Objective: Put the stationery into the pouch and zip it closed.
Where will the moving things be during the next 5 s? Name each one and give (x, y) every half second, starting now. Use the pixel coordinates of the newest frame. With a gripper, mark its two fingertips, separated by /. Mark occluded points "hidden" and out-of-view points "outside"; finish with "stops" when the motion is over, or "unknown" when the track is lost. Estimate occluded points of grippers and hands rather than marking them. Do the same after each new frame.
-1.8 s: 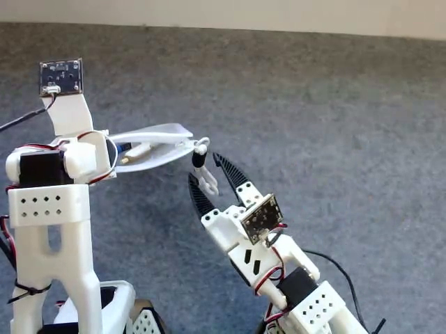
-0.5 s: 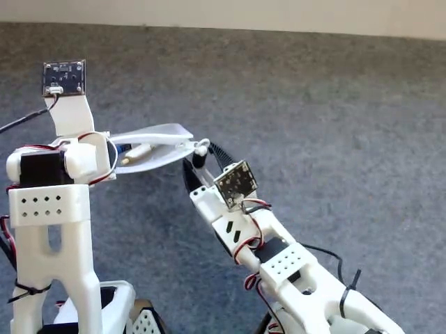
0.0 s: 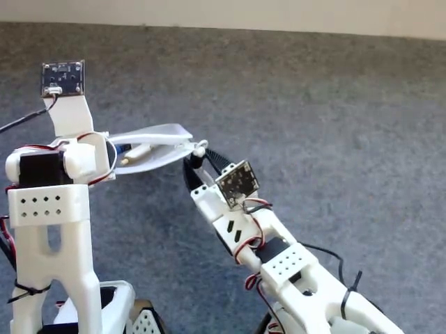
translucent zipper pouch: (145, 148) (145, 149) (147, 148) (147, 144) (170, 140) (211, 145) (239, 166) (249, 159) (266, 149) (269, 150) (270, 149)
white pen: (137, 154) (137, 155) (140, 153) (141, 148) (179, 157) hidden hidden (224, 159) hidden hidden hidden
pale pink pen: (141, 150) (141, 150) (143, 150) (143, 144) (174, 145) hidden hidden (229, 153) hidden hidden hidden
green and white glue stick: hidden hidden hidden hidden hidden hidden hidden (217, 148) hidden hidden (230, 142)
blue pen: (125, 148) (125, 148) (127, 145) (129, 138) hidden hidden (252, 159) (247, 148) (265, 141) (268, 138) (268, 137)
left gripper: (95, 147)/(100, 151) (97, 148)/(102, 152) (99, 144)/(105, 148) (101, 133)/(106, 137) (140, 118)/(150, 124) (202, 117)/(222, 132) (224, 125)/(245, 148) (190, 129)/(208, 156) (205, 145)/(222, 173) (226, 154)/(242, 187) (242, 148)/(261, 179)
right gripper: (185, 158)/(202, 148) (183, 162)/(198, 152) (192, 177)/(207, 168) (192, 200)/(205, 189) (192, 203)/(207, 190) (192, 203)/(208, 189) (192, 203)/(208, 189) (220, 191)/(238, 180) (253, 175)/(274, 164) (263, 170)/(286, 161) (265, 170)/(287, 161)

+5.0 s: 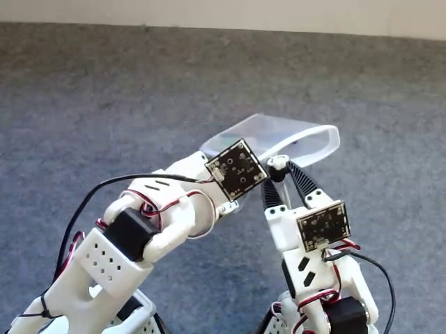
translucent zipper pouch: (270, 149) (270, 149) (271, 145) (271, 141) (272, 138) (271, 141) (268, 141) (267, 140) (266, 139) (264, 139) (260, 136)
blue pen: (268, 137) (268, 137) (266, 136) (264, 134) (261, 133) (261, 135) (259, 135) (259, 135) (259, 134) (257, 134) (253, 134)
left gripper: (242, 148)/(261, 179) (247, 147)/(263, 175) (249, 151)/(262, 173) (251, 155)/(261, 170) (254, 159)/(259, 167) (253, 163)/(256, 167) (246, 162)/(249, 166) (246, 162)/(249, 166) (244, 161)/(247, 166) (239, 163)/(242, 167) (229, 162)/(233, 166)
right gripper: (265, 170)/(287, 161) (265, 170)/(287, 161) (265, 170)/(287, 162) (265, 171)/(288, 163) (266, 171)/(288, 164) (266, 170)/(288, 163) (263, 166)/(285, 157) (263, 164)/(284, 156) (274, 154)/(293, 146) (280, 150)/(298, 143) (281, 149)/(298, 141)

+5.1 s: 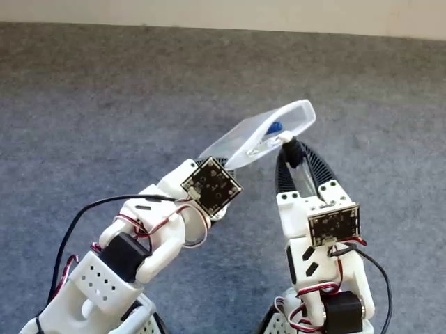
translucent zipper pouch: (259, 136) (259, 136) (259, 136) (258, 135) (258, 135) (258, 136) (257, 140) (260, 142) (268, 138) (300, 162) (295, 159)
green and white glue stick: (225, 146) (225, 146) (225, 146) (225, 146) (225, 146) (224, 147) (223, 150) (223, 150) (229, 148) (259, 164) (256, 163)
blue pen: (252, 134) (252, 134) (252, 134) (251, 134) (251, 134) (251, 134) hidden hidden hidden (277, 147) (275, 146)
left gripper: (226, 161)/(231, 166) (226, 162)/(231, 166) (226, 162)/(231, 166) (226, 162)/(231, 166) (226, 162)/(231, 166) (227, 162)/(231, 166) (228, 163)/(231, 167) (229, 164)/(232, 168) (226, 163)/(229, 167) (216, 165)/(220, 169) (211, 162)/(215, 167)
right gripper: (281, 149)/(298, 141) (288, 142)/(306, 134) (288, 140)/(306, 133) (291, 136)/(310, 130) (302, 132)/(320, 126) (312, 129)/(329, 124) (323, 127)/(341, 123) (339, 128)/(355, 124) (358, 125)/(374, 123) (376, 129)/(391, 127) (370, 124)/(385, 122)

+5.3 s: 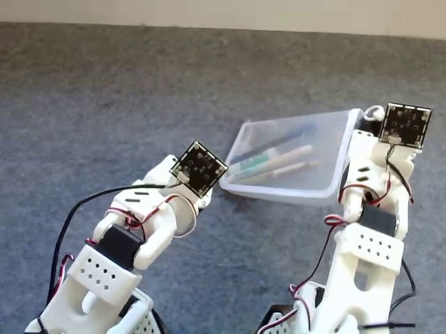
translucent zipper pouch: (291, 157) (279, 153) (276, 164) (274, 175) (272, 186) (265, 191) (259, 195) (257, 198) stops
white pen: (277, 173) (261, 170) (257, 178) (253, 186) (249, 193) (242, 194) (234, 194) (234, 198) stops
pale pink pen: (271, 164) (262, 160) (259, 167) (257, 174) (254, 181) (248, 181) (242, 181) (240, 184) stops
green and white glue stick: (254, 161) (247, 159) (246, 164) (245, 169) (243, 173) (238, 170) (234, 166) stops
blue pen: (272, 145) (266, 141) (265, 148) (265, 155) (265, 162) (262, 166) (258, 170) stops
left gripper: (204, 159)/(208, 163) (180, 143)/(191, 150) (156, 148)/(170, 153) (132, 153)/(150, 157) (109, 158)/(129, 161) (109, 171)/(127, 173) (109, 184)/(126, 186) (110, 188)/(126, 190) (110, 188)/(126, 190) (110, 188)/(126, 190) (115, 190)/(128, 192)
right gripper: (364, 118)/(380, 116) (334, 118)/(351, 114) (328, 137)/(350, 133) (323, 156)/(350, 152) (317, 175)/(349, 171) (315, 197)/(342, 193) (312, 220)/(335, 215) (310, 224)/(329, 220) (315, 222)/(331, 217) (314, 216)/(325, 213) (312, 214)/(321, 212)

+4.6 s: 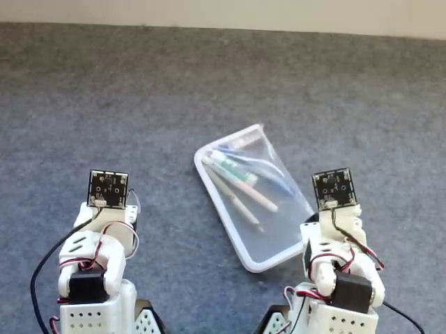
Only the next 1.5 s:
left gripper: (110, 188)/(126, 190) (116, 191)/(128, 192) (122, 193)/(130, 195) (125, 195)/(131, 196)

